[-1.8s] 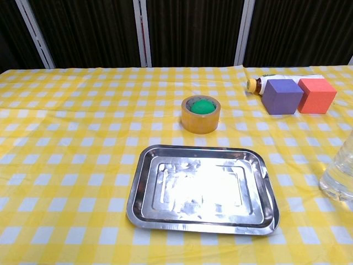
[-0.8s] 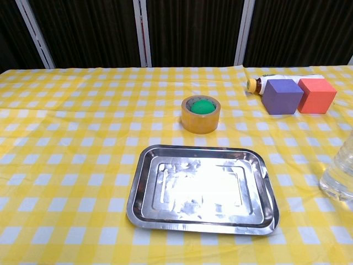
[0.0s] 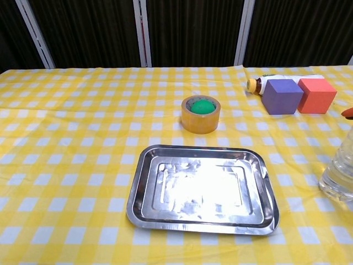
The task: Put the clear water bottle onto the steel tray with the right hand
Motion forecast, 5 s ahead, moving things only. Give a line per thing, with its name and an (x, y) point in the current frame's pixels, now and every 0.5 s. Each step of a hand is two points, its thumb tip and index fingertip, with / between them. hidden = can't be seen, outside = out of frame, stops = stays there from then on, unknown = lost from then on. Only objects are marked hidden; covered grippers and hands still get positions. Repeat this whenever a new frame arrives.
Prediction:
clear water bottle: (349, 161) (349, 161) (349, 161) (343, 143) (321, 114) (301, 68) (306, 3) (309, 76) (322, 76) (340, 3) (346, 105)
right robot hand: (352, 157)/(341, 114) (352, 171)/(329, 131) (345, 168)/(334, 145) (333, 155)/(323, 134) (300, 142)/(291, 120) (278, 99)/(268, 77) (289, 3)/(281, 0) (289, 105)/(275, 89) (303, 103)/(286, 87) outside (346, 129)/(330, 111)

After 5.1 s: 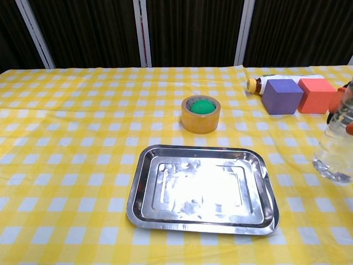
clear water bottle: (347, 126) (351, 127) hidden (314, 110) hidden (352, 155) (302, 130) (253, 129) (237, 139) (235, 150) (236, 156)
right robot hand: (346, 129)/(330, 111) (352, 124)/(348, 105) outside (291, 146)/(278, 124) outside outside (256, 162)/(246, 137) (226, 163)/(223, 138) (211, 169)/(212, 145) (211, 182)/(211, 156) (221, 188)/(218, 146)

